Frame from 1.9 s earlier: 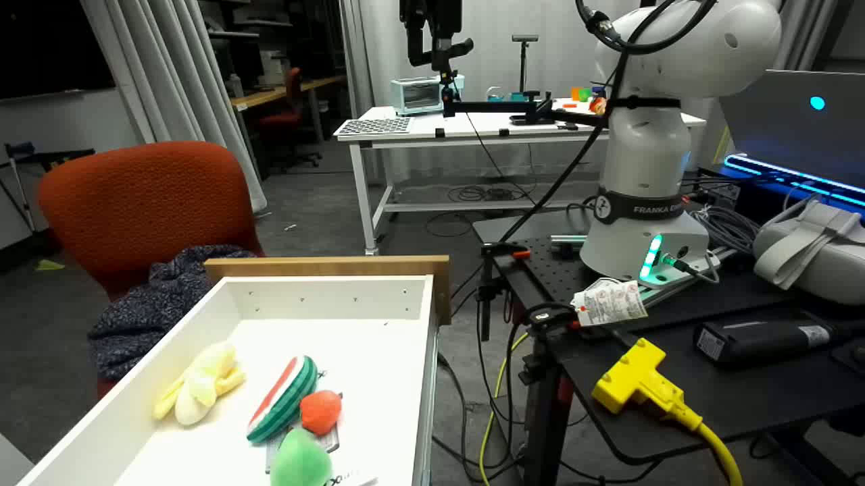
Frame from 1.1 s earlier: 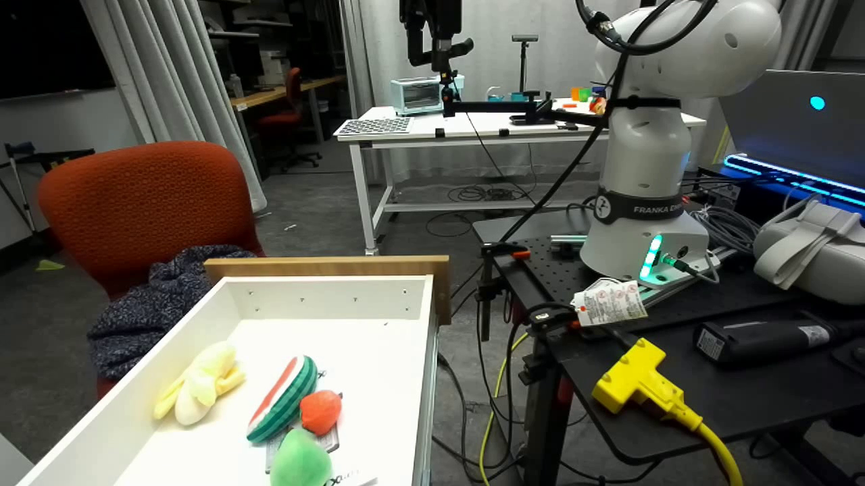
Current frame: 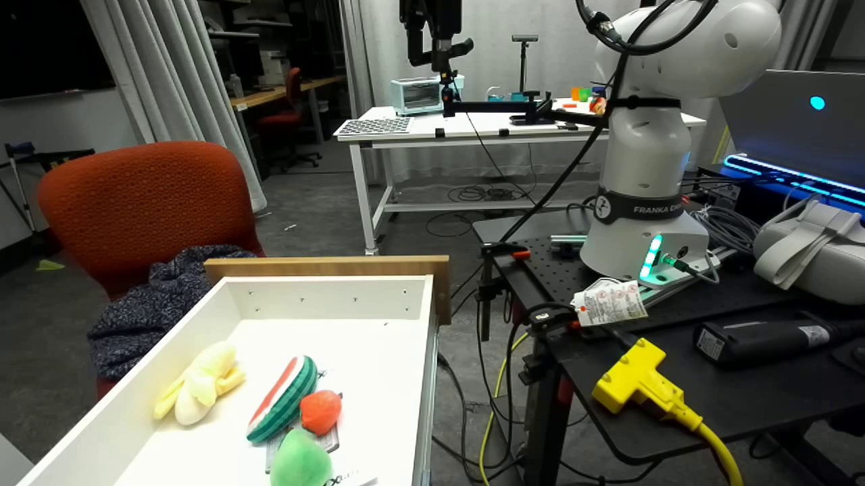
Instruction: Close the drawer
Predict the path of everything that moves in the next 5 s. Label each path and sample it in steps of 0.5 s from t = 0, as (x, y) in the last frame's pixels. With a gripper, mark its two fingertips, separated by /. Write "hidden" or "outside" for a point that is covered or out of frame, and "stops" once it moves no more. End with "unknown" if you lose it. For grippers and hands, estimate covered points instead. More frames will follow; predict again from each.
gripper: (415, 57)/(437, 69) (415, 57)/(437, 69) (415, 57)/(437, 69) (415, 57)/(437, 69) (415, 57)/(437, 69) (415, 57)/(437, 69) (415, 57)/(437, 69) (415, 57)/(437, 69) (414, 58)/(437, 70) (403, 81)/(419, 96) (397, 102)/(409, 119)

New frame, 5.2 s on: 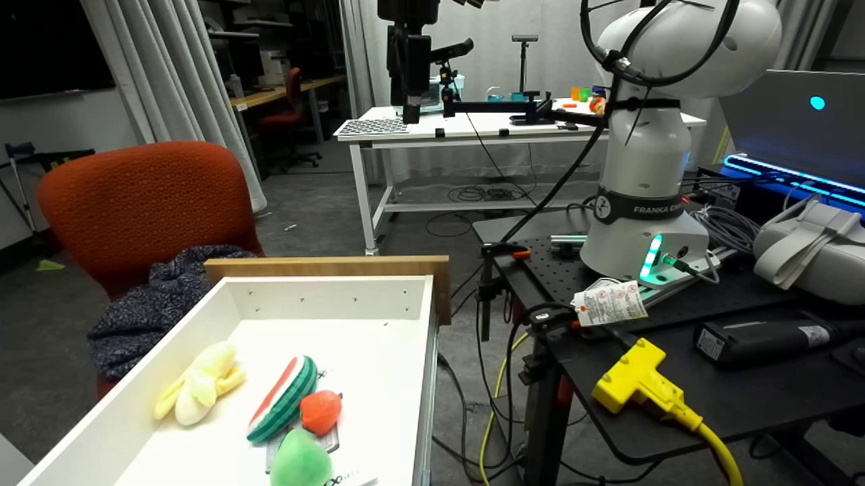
white drawer with wooden front: (276, 378) (276, 378) (276, 378) (276, 378) (276, 378) (276, 378) (276, 378) (273, 382) (262, 402) (252, 421) (250, 427)
yellow plush banana: (200, 383) (200, 383) (200, 383) (200, 383) (200, 383) (200, 383) (200, 383) (193, 393) (154, 446) (117, 481) (108, 485)
plush watermelon slice: (283, 400) (283, 400) (283, 400) (283, 400) (283, 400) (283, 400) (283, 400) (278, 410) (255, 458) hidden hidden
gripper: (396, 103)/(409, 121) (377, 105)/(385, 122) (335, 127)/(336, 146) (315, 169)/(315, 191) (321, 177)/(320, 200) (347, 217)/(344, 238) (327, 249)/(324, 257) (314, 268)/(314, 268) (300, 289)/(300, 289) (293, 330)/(293, 330) (295, 308)/(295, 308)

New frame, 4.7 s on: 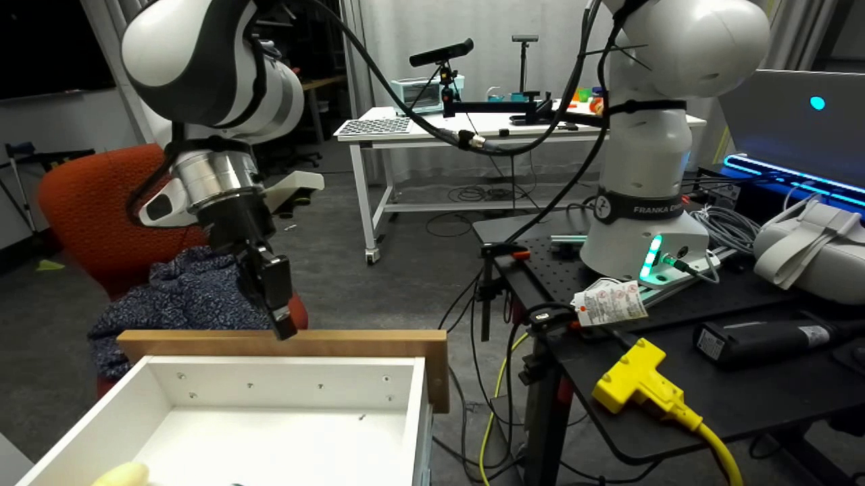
white drawer with wooden front: (250, 427) (250, 427) (250, 427) (250, 427) (250, 427) (250, 427) (250, 427) (250, 427) (243, 444) (223, 468) hidden
gripper: (290, 336)/(291, 336) (298, 291)/(298, 291) (302, 274)/(302, 274) (301, 279)/(301, 279) (300, 284)/(300, 284) (300, 284)/(300, 284) (295, 299)/(295, 299) (253, 336)/(253, 336) (221, 365)/(221, 365) (168, 424)/(168, 424) (116, 484)/(117, 484)

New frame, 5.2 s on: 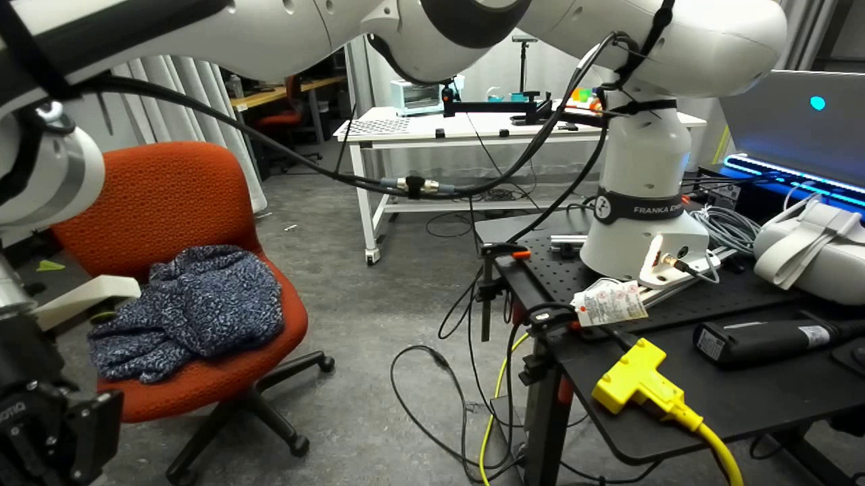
gripper: outside outside outside (104, 453)/(105, 453) (104, 457)/(105, 456) (123, 463)/(124, 463) (132, 473)/(133, 473) outside outside outside outside

